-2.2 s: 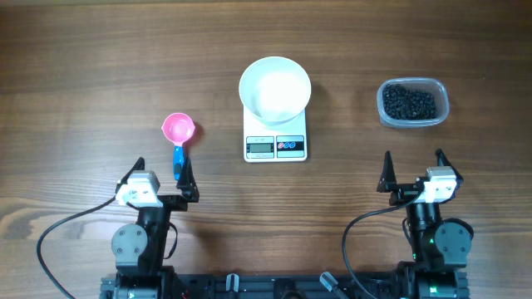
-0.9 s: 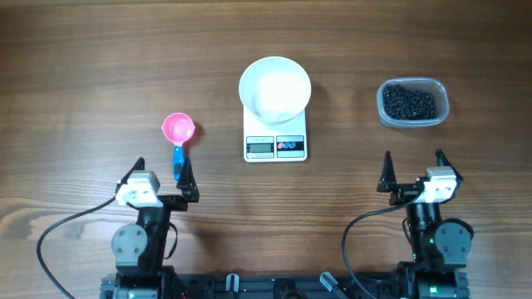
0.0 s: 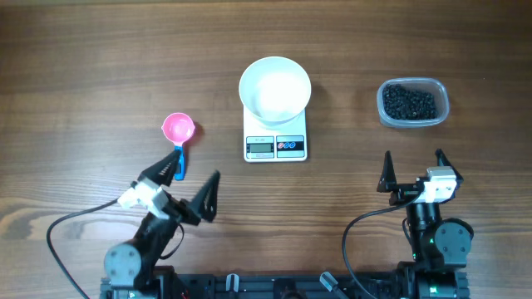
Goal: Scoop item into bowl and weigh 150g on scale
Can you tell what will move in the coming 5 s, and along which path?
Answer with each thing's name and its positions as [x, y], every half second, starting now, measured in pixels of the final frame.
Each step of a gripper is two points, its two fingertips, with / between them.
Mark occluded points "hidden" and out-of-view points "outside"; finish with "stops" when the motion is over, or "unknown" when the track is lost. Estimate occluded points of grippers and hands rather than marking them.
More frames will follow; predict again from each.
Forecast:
pink scoop with blue handle: [179, 142] [179, 142] [179, 142] [179, 142] [179, 142] [179, 142] [180, 142] [180, 142] [181, 142] [180, 135] [185, 121]
robot's left gripper: [181, 151]/[217, 174] [183, 151]/[221, 181] [176, 147]/[212, 139] [155, 171]/[185, 148] [168, 169]/[193, 153] [175, 162]/[193, 153] [181, 159]/[195, 151] [185, 158]/[192, 154] [189, 158]/[194, 155] [194, 147]/[194, 146] [199, 129]/[199, 129]

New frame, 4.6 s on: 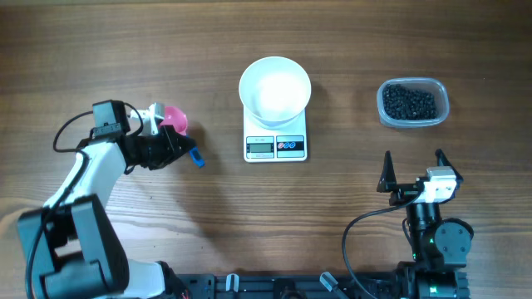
pink scoop with blue handle: [179, 132] [187, 118] [196, 127] [195, 125] [197, 118] [214, 109] [232, 100] [241, 97] [245, 97] [247, 94] [249, 94]
robot's left gripper: [194, 143]/[194, 143] [202, 127]/[202, 127] [222, 144]/[222, 145] [222, 141]/[223, 141] [227, 135]/[227, 135] [240, 126]/[240, 126] [260, 110]/[260, 110] [270, 115]/[270, 115] [268, 112]/[269, 112] [271, 108]/[271, 108] [273, 108]/[273, 108]
robot's right gripper: [388, 152]/[436, 151] [388, 152]/[436, 151] [390, 151]/[438, 149] [381, 175]/[403, 146] [373, 161]/[369, 141] [341, 133]/[326, 135] [287, 141]/[273, 146] [284, 127]/[274, 134] [285, 124]/[277, 129] stops

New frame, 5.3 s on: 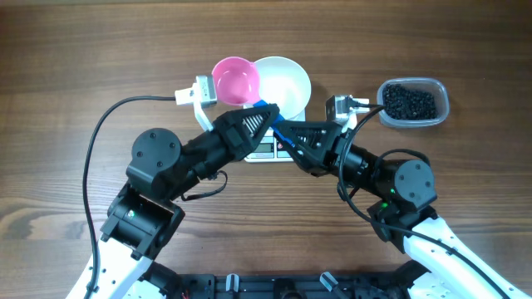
pink scoop with blue handle: [250, 95] [250, 95] [250, 95] [250, 95] [250, 95] [254, 90] [268, 86] [311, 91] [354, 96] [361, 92] [366, 89]
robot's left gripper: [275, 109]/[275, 109] [274, 109]/[274, 109] [274, 109]/[274, 109] [274, 109]/[274, 109] [274, 108]/[274, 108] [269, 112]/[280, 106] [267, 126]/[286, 115] [240, 156]/[271, 144] [197, 163]/[237, 145] [194, 157]/[235, 141] [193, 163]/[237, 153]
robot's right gripper: [282, 124]/[276, 130] [282, 123]/[277, 128] [281, 124]/[278, 128] [281, 124]/[278, 127] [280, 124]/[278, 127] [280, 125]/[279, 126] [291, 109]/[290, 110] [330, 110]/[330, 112] [371, 125]/[374, 126] [383, 119]/[386, 120] [377, 114]/[380, 115]

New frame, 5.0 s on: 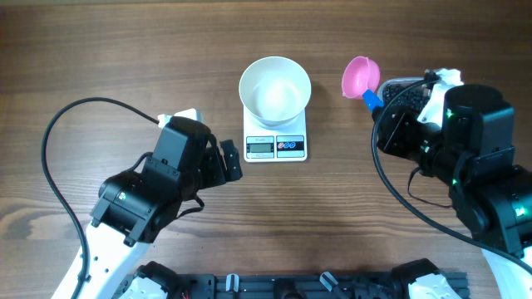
pink scoop with blue handle: [367, 89] [362, 83] [368, 79] [374, 76] [374, 76] [373, 76] [373, 76] [371, 75] [370, 74] stops
robot's left gripper: [193, 163]/[237, 153] [203, 166]/[246, 157] [218, 171]/[260, 165] [234, 166]/[275, 162] [239, 164]/[279, 159] [236, 166]/[275, 160] [241, 162]/[279, 156] [245, 155]/[283, 150] [243, 151]/[281, 148] stops
robot's right gripper: [377, 113]/[381, 114] [373, 107]/[376, 107] [382, 100]/[386, 101] [383, 102]/[387, 103] [383, 102]/[387, 103] [383, 102]/[387, 103] [383, 102]/[387, 103] [381, 101]/[384, 102] [380, 98]/[383, 99] stops

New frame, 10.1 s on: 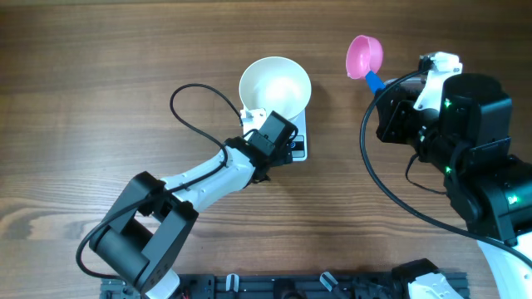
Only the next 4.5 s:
pink scoop with blue handle: [370, 69] [370, 69] [370, 69] [370, 69] [373, 70] [377, 71] [386, 77] [390, 79] [407, 72] [421, 68]
robot's left gripper: [245, 152]/[282, 146] [244, 152]/[281, 146] [245, 152]/[282, 146] [243, 152]/[280, 146] [234, 143]/[275, 135] [195, 135]/[237, 137] [161, 135]/[206, 133] stops
robot's right gripper: [380, 95]/[383, 96] [380, 95]/[383, 96] [380, 95]/[383, 96] [380, 95]/[383, 96] [380, 97]/[383, 98] [387, 97]/[391, 97] [405, 92]/[409, 93] [395, 100]/[399, 100] [402, 86]/[407, 85] [432, 84]/[436, 84]

